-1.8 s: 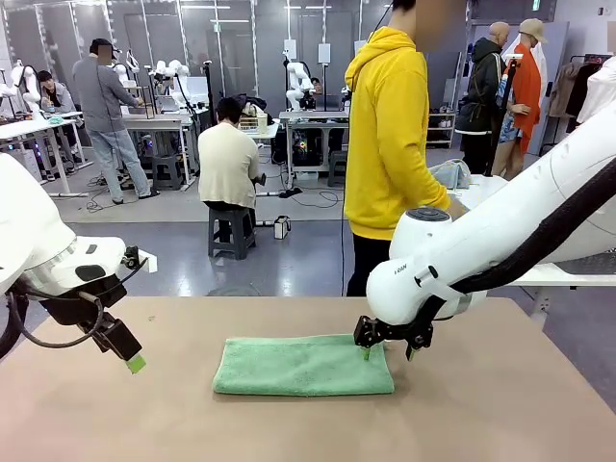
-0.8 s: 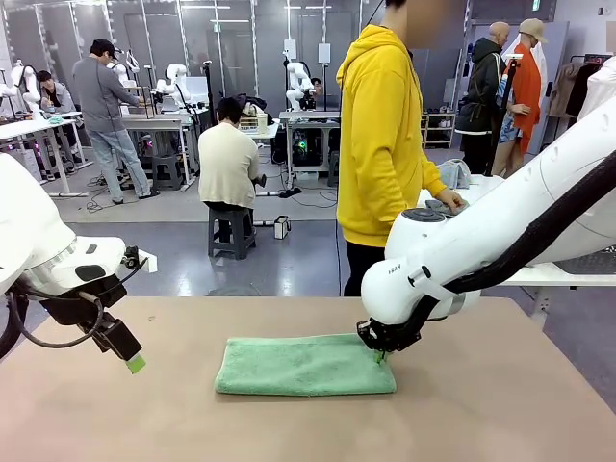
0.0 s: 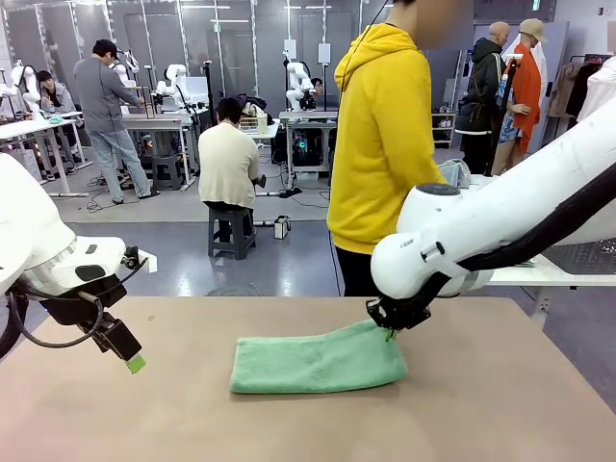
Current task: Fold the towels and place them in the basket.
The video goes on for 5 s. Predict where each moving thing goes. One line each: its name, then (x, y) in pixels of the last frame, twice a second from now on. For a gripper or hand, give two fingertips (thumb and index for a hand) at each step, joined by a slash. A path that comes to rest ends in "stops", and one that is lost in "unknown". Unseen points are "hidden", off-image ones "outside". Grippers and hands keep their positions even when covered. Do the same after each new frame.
green towel: (321, 361) (341, 353) (324, 356) (311, 358) (304, 359) stops
blue-gray folded towel: hidden hidden hidden (510, 234) (503, 242) stops
hand on the left: outside outside outside (520, 230)/(527, 238) (512, 235)/(511, 250) (436, 249)/(430, 258) (427, 247)/(420, 255) (414, 265)/(403, 273) (415, 264)/(403, 273) outside outside
robot's right gripper: (390, 337)/(389, 337) (396, 311)/(395, 311) (345, 310)/(343, 310) (304, 331)/(302, 331) (279, 340)/(277, 340) (284, 344)/(258, 339) (287, 339)/(253, 332) (293, 336)/(252, 327) (292, 337)/(251, 328) (292, 337)/(251, 328) (298, 308)/(258, 293)

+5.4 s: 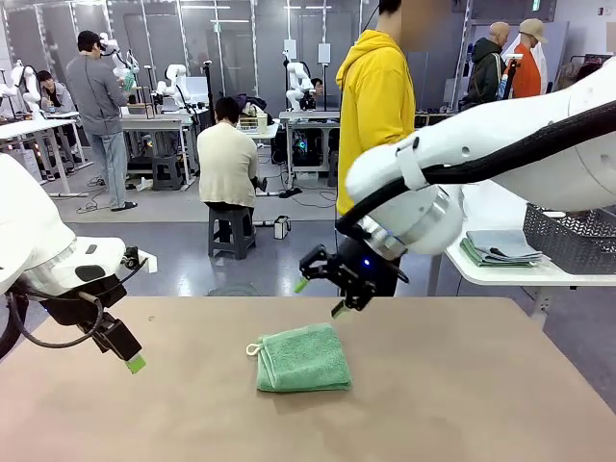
green towel: (303, 359) (303, 359) (303, 359) (303, 359) (303, 359) (303, 359) (293, 357) (290, 355) (289, 356) (288, 356) (320, 354)
light blue towel: hidden hidden (435, 171) (481, 160) (467, 197) (438, 200) (435, 202) hidden hidden hidden hidden
hand on the left: outside (450, 146)/(453, 152) (449, 180)/(450, 186) (494, 145)/(499, 151) (498, 166)/(504, 172) (455, 190)/(457, 197) outside outside outside outside outside
hand on the right: outside (445, 143)/(453, 145) (439, 146)/(446, 145) (464, 128)/(471, 128) (462, 151)/(470, 153) outside outside outside outside outside outside
robot's right gripper: (331, 313)/(297, 289) (353, 335)/(326, 306) (358, 353)/(333, 322) (351, 360)/(329, 328) (350, 368)/(328, 335) (340, 366)/(319, 333) (319, 355)/(314, 348) (319, 355)/(315, 349) (316, 358)/(315, 356) (317, 357)/(316, 355) (337, 358)/(336, 357)

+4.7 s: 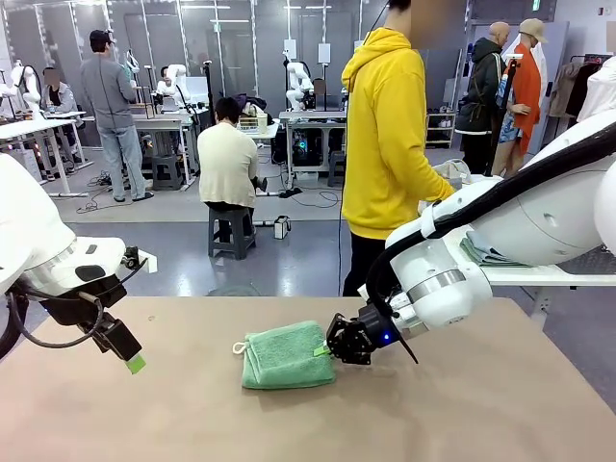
green towel: (288, 356) (342, 353) (396, 351) (443, 348) (461, 346) stops
light blue towel: hidden hidden hidden (422, 207) (422, 207) (422, 207) (422, 207) (419, 209) (397, 223) (352, 259) (338, 271)
hand on the left: outside outside outside (426, 199)/(417, 213) (426, 199)/(416, 213) (431, 202)/(421, 214) (432, 202)/(421, 215) (422, 207)/(413, 218) (380, 226)/(377, 237) (324, 245)/(319, 254) (300, 243)/(296, 253)
hand on the right: outside outside outside (418, 188)/(425, 194) (420, 188)/(426, 194) (422, 189)/(429, 195) (422, 190)/(430, 196) (421, 192)/(429, 200) (404, 203)/(409, 213) (363, 222)/(364, 232) (362, 233)/(361, 243)
robot's right gripper: (318, 356)/(316, 355) (363, 356)/(362, 354) (425, 347)/(423, 345) (477, 347)/(475, 345) (500, 350)/(489, 342) (512, 343)/(487, 326) (520, 318)/(489, 302) stops

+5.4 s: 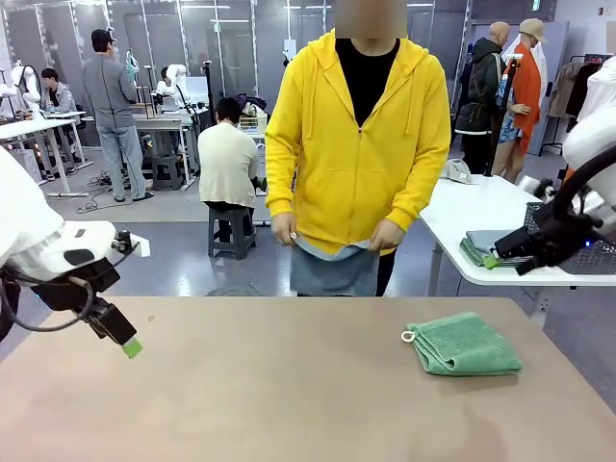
light blue towel: (334, 274) (299, 209) (295, 379) stops
hand on the left: (293, 234)/(290, 244) (225, 125)/(232, 143) (231, 302)/(226, 323) (261, 282)/(256, 295) (296, 263)/(291, 273) (335, 245)/(329, 256) (374, 227)/(367, 238) (399, 231)/(390, 244) (416, 235)/(410, 246) (427, 222)/(421, 235) (427, 190)/(423, 204)
hand on the right: (373, 240)/(370, 250) (371, 142)/(365, 159) (362, 300)/(362, 320) (378, 278)/(386, 293) (385, 251)/(396, 261) (386, 221)/(396, 227) (387, 192)/(397, 193) (390, 179)/(399, 179) outside outside (431, 153)/(442, 149)
robot's left gripper: (135, 353)/(109, 335) (109, 313)/(85, 298) (110, 312)/(86, 298) (112, 314)/(88, 299) (115, 316)/(94, 299) (138, 373)/(136, 336) (180, 420)/(187, 374) outside/(217, 418) outside/(215, 421) outside/(218, 419) (204, 460)/(215, 413)
robot's right gripper: (515, 273)/(486, 265) (482, 239)/(462, 254) (475, 267)/(462, 294) (478, 275)/(468, 305) (471, 279)/(465, 312) (424, 336)/(435, 388) (389, 363)/(405, 416) (369, 389)/(383, 440) (373, 402)/(386, 452) (374, 402)/(387, 452) (382, 407)/(394, 456)

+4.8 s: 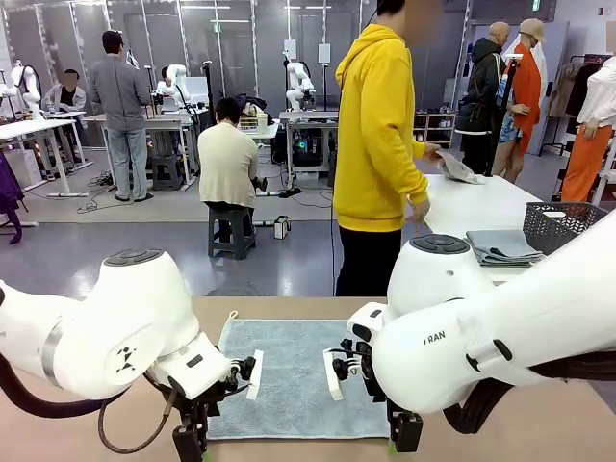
light blue towel: (296, 377) (296, 377) (296, 377) (296, 377) (296, 377) (296, 376) (295, 369) (294, 362) (295, 360) (296, 356) (295, 350)
beige towel: (456, 168) (427, 175) (418, 176) (426, 177) (460, 168) (492, 165) (464, 211) hidden hidden hidden hidden
hand on the left: (426, 211)/(419, 227) (427, 159)/(429, 169) (430, 133)/(436, 139) (440, 157)/(441, 169) (477, 152)/(478, 164) (505, 136)/(510, 144) (458, 196)/(458, 207) (475, 193)/(476, 201) outside outside outside
hand on the right: (434, 161)/(444, 157) (427, 142)/(439, 137) (426, 130)/(436, 124) (435, 128)/(443, 124) (459, 123)/(467, 118) (484, 115)/(493, 109) outside outside outside outside (430, 172)/(439, 172)
robot's left gripper: outside/(219, 417) (203, 457)/(213, 411) (204, 460)/(214, 414) (210, 444)/(212, 434) (211, 437)/(212, 432) (212, 434)/(212, 431) (214, 402)/(215, 399) (217, 378)/(217, 375) (219, 371)/(220, 368) (239, 329)/(239, 327) (236, 319)/(235, 317)
robot's right gripper: (379, 405)/(392, 454) (382, 408)/(394, 457) (384, 412)/(393, 454) (383, 418)/(387, 447) (383, 428)/(384, 433) (383, 423)/(384, 426) (375, 392)/(376, 395) (368, 373)/(368, 376) (366, 369)/(367, 372) (357, 340)/(357, 342) (357, 328)/(356, 330)

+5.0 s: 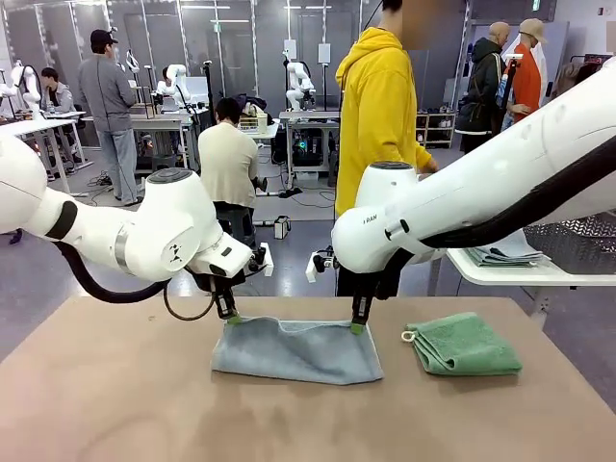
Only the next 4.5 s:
hand on the right: (430, 172)/(439, 172) outside (436, 192)/(444, 192) (439, 192)/(446, 193) (442, 197)/(449, 198) (447, 196)/(455, 196) outside outside (444, 199)/(459, 194) (455, 194)/(470, 189)
robot's left gripper: (236, 319)/(235, 317) (226, 318)/(225, 317) (228, 317)/(228, 316) (236, 322)/(226, 298) (231, 319)/(220, 294) (232, 321)/(219, 293) (230, 314)/(214, 287) (190, 328)/(162, 306) (164, 344)/(128, 325) (163, 345)/(129, 326)
robot's right gripper: (357, 328)/(356, 330) (360, 320)/(359, 322) (363, 319)/(362, 321) (362, 308)/(354, 327) (363, 297)/(352, 323) (363, 295)/(352, 322) (366, 290)/(351, 316) (389, 297)/(357, 311) (394, 319)/(356, 326) (394, 321)/(356, 327)

